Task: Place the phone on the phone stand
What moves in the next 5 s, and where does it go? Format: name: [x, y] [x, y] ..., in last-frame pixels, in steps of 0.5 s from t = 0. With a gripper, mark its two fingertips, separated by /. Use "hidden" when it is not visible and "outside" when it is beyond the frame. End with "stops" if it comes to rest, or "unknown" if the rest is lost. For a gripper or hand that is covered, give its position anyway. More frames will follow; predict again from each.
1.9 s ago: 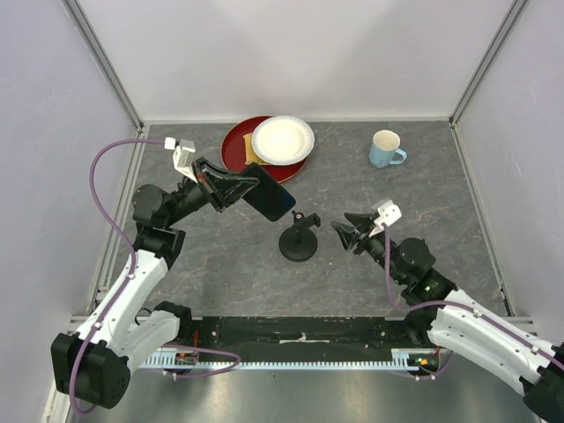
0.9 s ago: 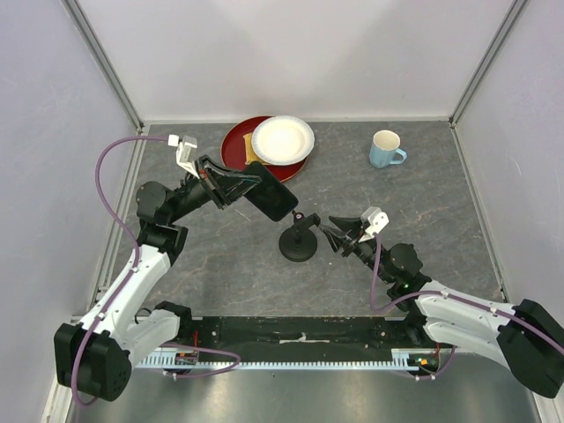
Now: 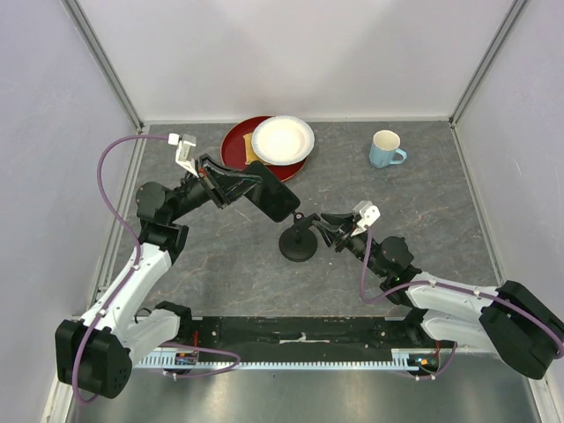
black phone: [271, 191] [271, 192] [280, 203] [296, 216] [305, 222] [311, 227] [312, 228] [309, 225] [309, 222] [309, 220] [302, 220]
black phone stand: [300, 237] [300, 237] [300, 237] [298, 237] [297, 238] [295, 238] [293, 239] [294, 238] [294, 236] [294, 234] [288, 233]
robot's left gripper: [260, 175]/[260, 176] [260, 176]/[261, 176] [269, 183]/[269, 184] [292, 205]/[292, 206] [306, 207]/[306, 209] [313, 228]/[312, 229] [316, 216]/[315, 217] [312, 218]/[312, 219] [311, 220]/[311, 221] [310, 206]/[311, 207] [306, 202]/[307, 203]
robot's right gripper: [313, 220]/[320, 214] [313, 221]/[320, 215] [314, 217]/[316, 215] [312, 216]/[314, 215] [309, 218]/[311, 216] [307, 217]/[309, 215] [305, 217]/[307, 215] [305, 216]/[307, 214] [309, 215]/[310, 214] [318, 210]/[319, 210] [317, 210]/[318, 210]

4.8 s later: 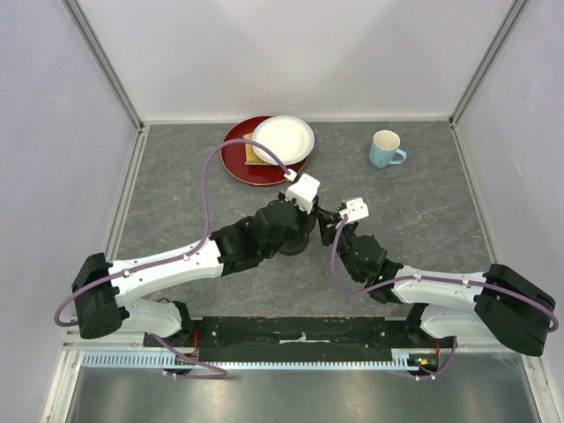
black phone: [308, 219] [293, 220] [278, 220] [280, 235] [277, 245] [277, 251] [275, 244] [280, 239] [277, 232] [262, 217] [214, 228]
black phone stand: [293, 233] [280, 234] [266, 236] [271, 251] [275, 253] [277, 260] [276, 256] [277, 252] [275, 245] [259, 237] [212, 250]
robot's left gripper: [307, 204]/[309, 204] [282, 188]/[284, 188] [286, 203]/[287, 203] [286, 220]/[287, 221] [283, 241]/[283, 243] [282, 248]/[283, 249] [280, 236]/[280, 237] [284, 233]/[284, 235] [282, 223]/[283, 224] [273, 206]/[274, 207] [206, 201]/[207, 200]
robot's right gripper: [319, 210]/[320, 209] [308, 218]/[308, 218] [319, 210]/[321, 209] [306, 234]/[317, 215] [292, 257]/[296, 231] [283, 261]/[283, 242] [277, 249]/[279, 243] [281, 248]/[290, 238] [328, 221]/[353, 207] [318, 223]/[343, 211] [318, 223]/[343, 211]

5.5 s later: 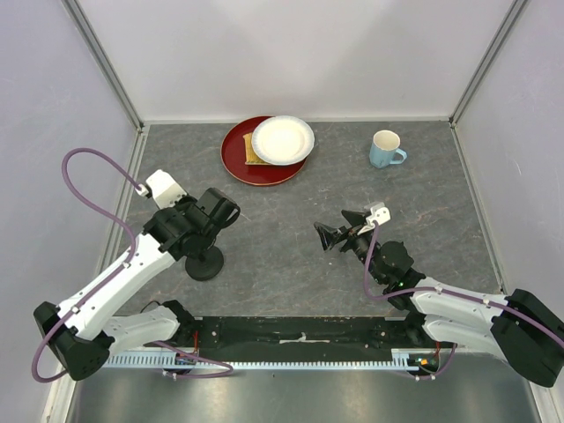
black phone: hidden hidden hidden [204, 226] [204, 225] [203, 227] [191, 230] [168, 235] [145, 239] [137, 247] [134, 246]
black phone stand: [204, 255] [204, 254] [204, 254] [204, 254] [204, 253] [204, 253] [193, 254] [171, 257] [149, 260] [142, 270] [141, 270]
robot's left gripper: [181, 209]/[183, 208] [182, 228]/[201, 211] [182, 213]/[200, 194] [189, 210]/[198, 199] [195, 214]/[201, 206] [195, 214]/[195, 214] [176, 220]/[176, 220] [159, 229]/[159, 229] [136, 228]/[136, 228] [127, 239]/[127, 239] [125, 239]/[125, 239]

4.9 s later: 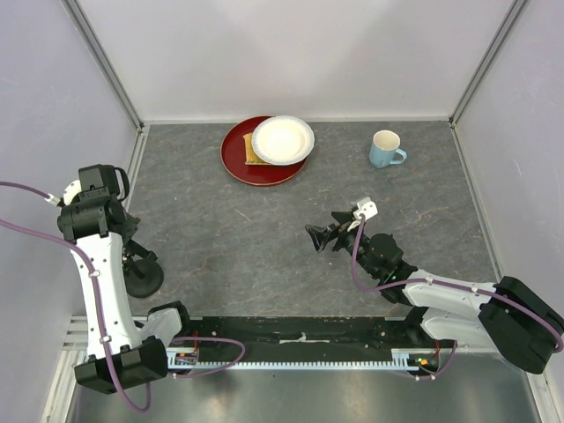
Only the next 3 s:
black phone: [135, 247] [131, 243] [131, 241] [130, 239] stops
robot's left gripper: [125, 239]/[125, 239] [120, 246]/[129, 234] [111, 250]/[132, 222] [97, 238]/[118, 207] [101, 225]/[122, 197] [112, 196]/[134, 170] [232, 159]/[260, 151]
robot's right gripper: [307, 225]/[331, 212] [307, 224]/[331, 211] [307, 224]/[331, 211] [307, 224]/[331, 212] [307, 222]/[332, 210] [315, 215]/[341, 206] [329, 211]/[357, 208]

